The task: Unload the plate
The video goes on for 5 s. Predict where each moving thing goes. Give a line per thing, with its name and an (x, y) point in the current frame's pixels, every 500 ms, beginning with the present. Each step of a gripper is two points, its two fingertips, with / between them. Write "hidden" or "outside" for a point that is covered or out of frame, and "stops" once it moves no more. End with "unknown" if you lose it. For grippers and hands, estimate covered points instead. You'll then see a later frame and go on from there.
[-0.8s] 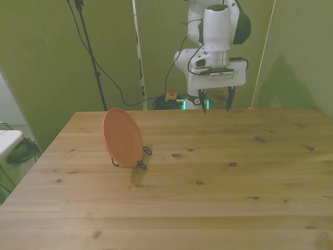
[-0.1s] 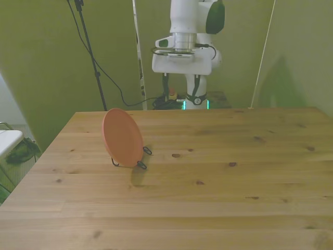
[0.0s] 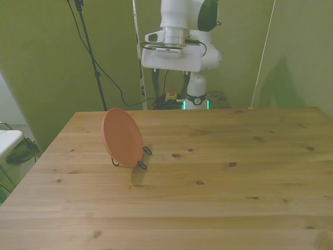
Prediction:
orange plate: (123, 137) (123, 137) (123, 137) (123, 137) (123, 137) (123, 137) (124, 138) (125, 136) (175, 131) (209, 148) (211, 153)
gripper: (154, 94)/(175, 97) (125, 93)/(147, 97) (99, 97)/(120, 105) (99, 109)/(121, 118) (100, 113)/(121, 122) (104, 116)/(118, 122) (108, 118)/(113, 120) (110, 116)/(110, 116) (146, 110)/(146, 110) (194, 140)/(194, 140) (185, 148)/(185, 148)

